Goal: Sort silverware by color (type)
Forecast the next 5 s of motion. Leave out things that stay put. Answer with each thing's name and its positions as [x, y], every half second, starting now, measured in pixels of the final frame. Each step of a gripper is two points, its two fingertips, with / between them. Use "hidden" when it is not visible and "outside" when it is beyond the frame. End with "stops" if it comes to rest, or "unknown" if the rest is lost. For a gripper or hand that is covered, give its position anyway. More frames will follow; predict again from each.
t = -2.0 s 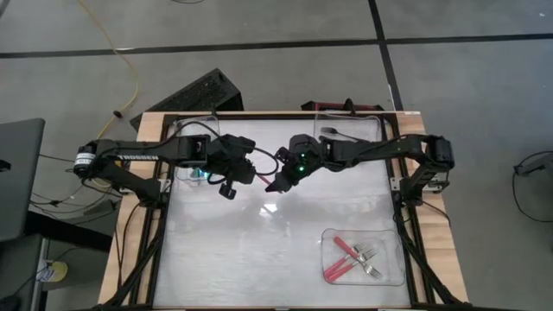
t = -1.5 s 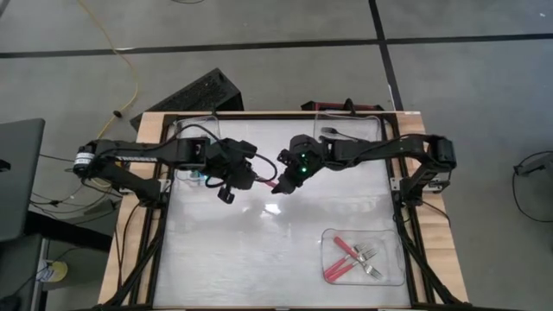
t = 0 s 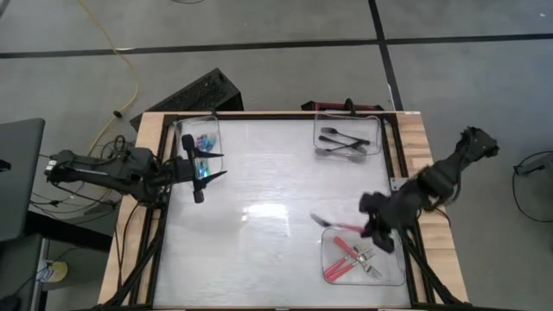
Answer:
red-handled fork: [340, 225] [351, 244] stops
robot's left gripper: [223, 156]/[224, 169] [224, 157]/[225, 169] [225, 159]/[225, 171] [228, 162]/[228, 174] [234, 172]/[234, 173] [237, 161]/[237, 161] [235, 159]/[235, 159] [228, 156]/[228, 156] [209, 149]/[209, 149] [200, 159]/[200, 159] [212, 177]/[212, 177]
robot's right gripper: [360, 234]/[360, 232] [380, 264]/[380, 262] [381, 267]/[383, 255] [366, 256]/[370, 248] [299, 184]/[296, 172] [274, 171]/[273, 156] [271, 165]/[270, 153] [273, 149]/[273, 149] [293, 141]/[293, 141] [313, 145]/[313, 145] [319, 164]/[319, 164]

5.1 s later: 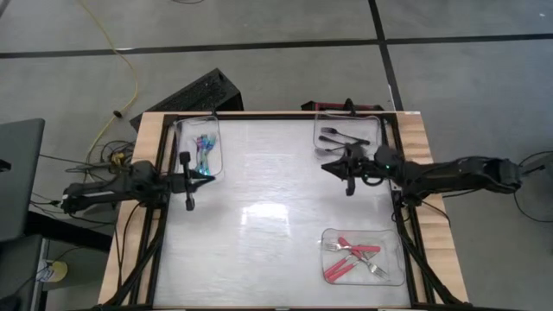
robot's right gripper: [320, 166]/[320, 166] [326, 168]/[326, 168] [326, 170]/[326, 167] [326, 171]/[326, 168] [326, 172]/[326, 168] [326, 172]/[326, 169] [326, 175]/[326, 172] [326, 180]/[326, 179] [342, 179]/[342, 179] stops

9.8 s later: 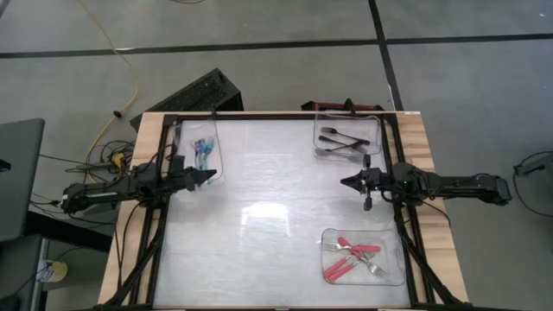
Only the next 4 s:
robot's left gripper: [217, 175]/[217, 175] [217, 176]/[217, 176] [216, 191]/[216, 191] stops

